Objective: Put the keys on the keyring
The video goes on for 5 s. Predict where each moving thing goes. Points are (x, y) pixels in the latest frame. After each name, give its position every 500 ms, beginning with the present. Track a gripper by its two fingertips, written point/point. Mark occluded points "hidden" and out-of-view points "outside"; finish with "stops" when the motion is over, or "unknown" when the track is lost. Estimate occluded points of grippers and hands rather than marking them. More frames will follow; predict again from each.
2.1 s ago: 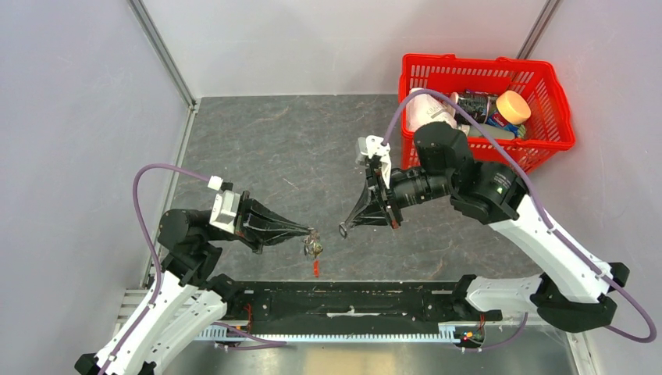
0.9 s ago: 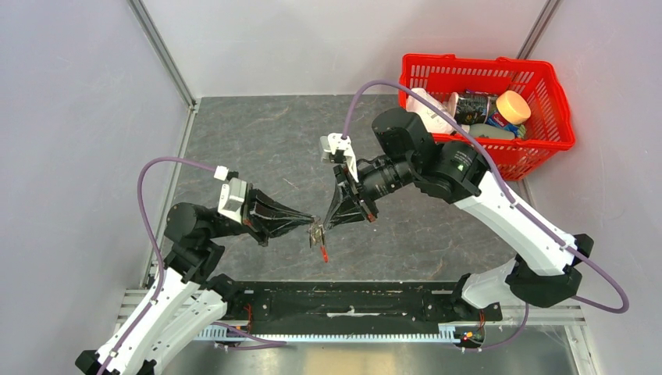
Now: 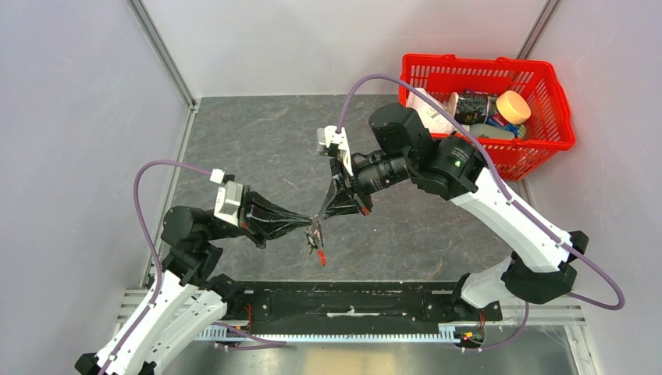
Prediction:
metal keyring with red handle: (318, 239) (318, 239) (318, 239) (317, 241) (314, 243) (310, 237) (306, 232) (303, 228) (302, 228) (303, 226) (315, 233)
key with black tag: (320, 234) (322, 231) (322, 229) (319, 232) (313, 235) (305, 231) (300, 226) (299, 221) (297, 221) (298, 221) (309, 230)
robot's left gripper: (311, 219)/(311, 219) (311, 219)/(311, 219) (310, 219)/(310, 219) (309, 220)/(309, 220) (307, 221)/(307, 221) (298, 216)/(298, 216) (296, 205)/(296, 205) (297, 202)/(297, 202) (296, 201)/(296, 201) (295, 200)/(295, 200) (304, 205)/(303, 211)
robot's right gripper: (320, 215)/(320, 215) (323, 215)/(323, 215) (324, 215)/(324, 215) (328, 221)/(328, 216) (333, 222)/(331, 209) (326, 215)/(323, 201) (312, 211)/(310, 201) (308, 209)/(307, 204) (305, 206)/(304, 202) (300, 203)/(300, 203) (314, 213)/(314, 213)

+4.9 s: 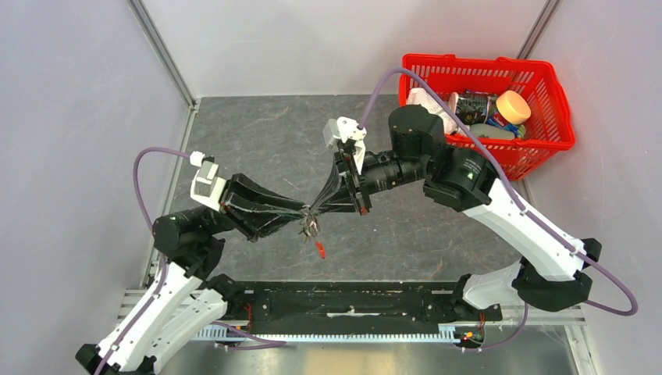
metal keyring with red handle: (313, 231) (325, 252) (326, 261) (319, 258) (319, 257) (319, 258) (318, 258) (316, 259) (315, 253) (317, 250) (315, 248)
key with black tag: (307, 228) (321, 247) (323, 255) (317, 253) (316, 252) (316, 252) (314, 253) (312, 253) (312, 248) (311, 246) (310, 242)
robot's left gripper: (304, 204)/(303, 210) (313, 210)/(312, 217) (316, 217)/(315, 225) (319, 226)/(317, 233) (318, 231)/(317, 236) (319, 234)/(319, 235) (320, 234)/(320, 234) (315, 235)/(315, 235) (314, 227)/(314, 227) (314, 224)/(314, 224) (314, 218)/(314, 218)
robot's right gripper: (310, 210)/(310, 210) (335, 236)/(335, 236) (328, 242)/(328, 242) (323, 240)/(323, 240) (320, 238)/(320, 238) (321, 238)/(321, 238) (323, 239)/(323, 239) (324, 237)/(323, 223) (322, 234)/(321, 224) (321, 228)/(321, 228) (321, 227)/(321, 227)

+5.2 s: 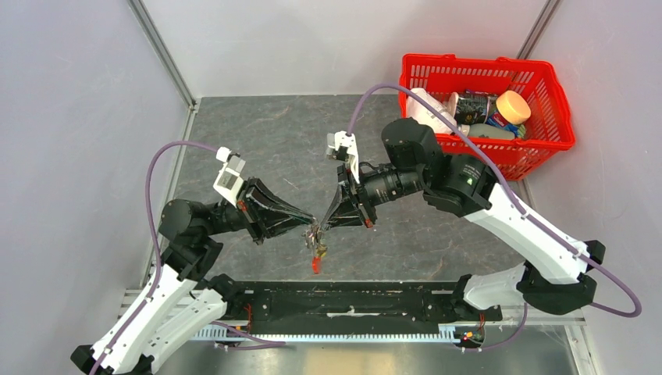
metal keyring with red handle: (314, 247) (307, 237) (308, 234) (309, 236) (308, 235) (307, 232) (307, 231) (319, 244) (334, 260) (331, 258) (325, 255)
key with black tag: (310, 239) (304, 229) (303, 228) (304, 229) (303, 228) (303, 226) (300, 226) (313, 239) (330, 255) (326, 253) (321, 250)
robot's left gripper: (313, 216)/(313, 216) (310, 208)/(310, 208) (308, 206)/(308, 206) (306, 206)/(306, 206) (306, 205)/(306, 205) (305, 204)/(305, 204) (304, 202)/(304, 202) (311, 206)/(309, 212) (319, 212)/(316, 221) (323, 218)/(320, 226) (322, 226)/(319, 232)
robot's right gripper: (322, 226)/(322, 226) (320, 226)/(320, 226) (326, 223)/(327, 217) (319, 214)/(319, 203) (313, 213)/(314, 203) (309, 211)/(310, 206) (307, 210)/(307, 210) (314, 220)/(314, 220) (335, 241)/(335, 241) (329, 240)/(329, 240) (326, 235)/(326, 235)

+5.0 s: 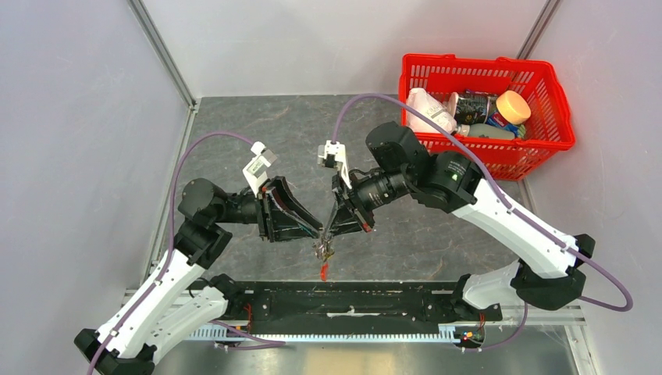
metal keyring with red handle: (325, 255) (322, 254) (323, 254) (325, 258) (323, 253) (321, 251) (320, 249) (316, 247) (310, 243) stops
key with black tag: (321, 250) (319, 250) (319, 250) (320, 253) (316, 249) (313, 247) (313, 244) (311, 240) (311, 234) stops
robot's left gripper: (322, 226)/(319, 232) (322, 228)/(321, 232) (323, 230)/(323, 232) (325, 233)/(325, 233) (323, 226)/(323, 226) (321, 223)/(321, 223) (321, 221)/(321, 221) (320, 217)/(320, 217) (317, 213)/(317, 213) stops
robot's right gripper: (326, 235)/(326, 235) (324, 234)/(324, 234) (325, 236)/(325, 236) (327, 241)/(327, 235) (333, 237)/(332, 225) (330, 237)/(329, 227) (327, 230)/(327, 230) (326, 232)/(326, 232) (325, 236)/(324, 227) (326, 226)/(326, 216) (321, 222)/(321, 211)

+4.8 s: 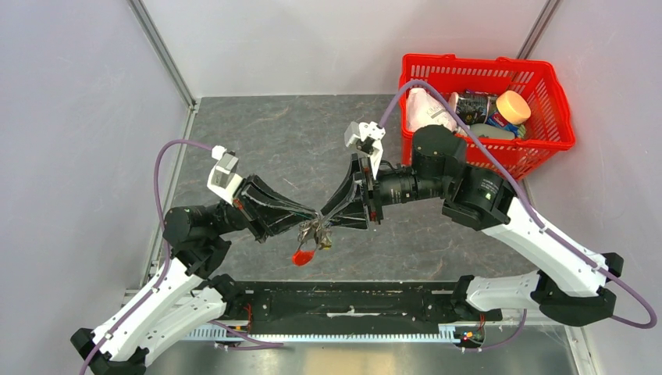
metal keyring with red handle: (308, 240) (308, 239) (307, 237) (318, 253) (321, 261) (321, 260) (319, 255) (316, 249) (313, 243) (315, 213) (313, 205)
key with black tag: (316, 234) (316, 233) (316, 232) (324, 248) (329, 256) (328, 255) (326, 249) (323, 242) (320, 234) (312, 204) (306, 198)
robot's left gripper: (315, 212)/(315, 212) (317, 208)/(317, 208) (316, 208)/(316, 208) (322, 219)/(319, 225) (327, 226)/(324, 232) (327, 230)/(326, 233) (326, 235)/(326, 235) (324, 236)/(324, 236) (316, 216)/(316, 216) (308, 180)/(308, 180) (302, 172)/(302, 172)
robot's right gripper: (322, 222)/(322, 212) (318, 220)/(318, 211) (317, 217)/(317, 217) (325, 232)/(325, 232) (330, 239)/(330, 239) (328, 236)/(328, 236) (328, 239)/(328, 239) (326, 241)/(326, 237) (335, 217)/(335, 205) (335, 207)/(334, 188) (325, 196)/(325, 176)

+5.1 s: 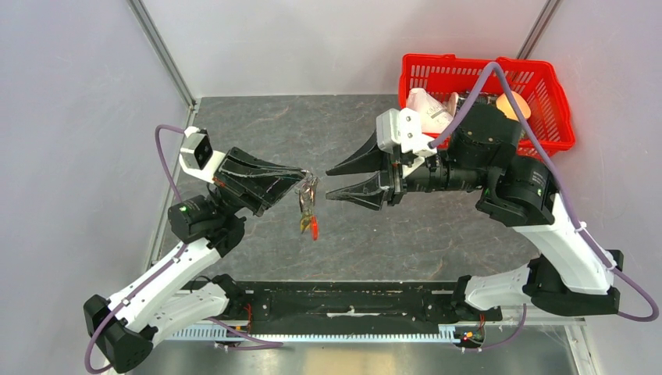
metal keyring with red handle: (311, 205) (309, 206) (306, 206) (307, 205) (308, 205) (308, 203) (317, 204) (327, 205) (335, 207) (349, 202) (353, 204)
key with black tag: (305, 199) (309, 197) (313, 195) (315, 194) (317, 193) (318, 192) (321, 196) (324, 201) (326, 216) (346, 222) (340, 221)
robot's left gripper: (301, 173)/(301, 173) (300, 173)/(300, 173) (300, 174)/(300, 174) (299, 173)/(299, 173) (302, 169)/(302, 169) (303, 168)/(303, 168) (330, 155)/(330, 155) (326, 173)/(326, 173) (322, 198)/(322, 198) (342, 198)/(348, 199) (335, 178)/(350, 184)
robot's right gripper: (326, 191)/(326, 172) (318, 181)/(318, 168) (316, 175)/(316, 175) (312, 177)/(312, 177) (313, 177)/(313, 177) (364, 174)/(373, 148) (379, 195)/(394, 175) (382, 212)/(399, 194) (380, 217)/(400, 197) (384, 223)/(407, 200) (381, 217)/(406, 195)

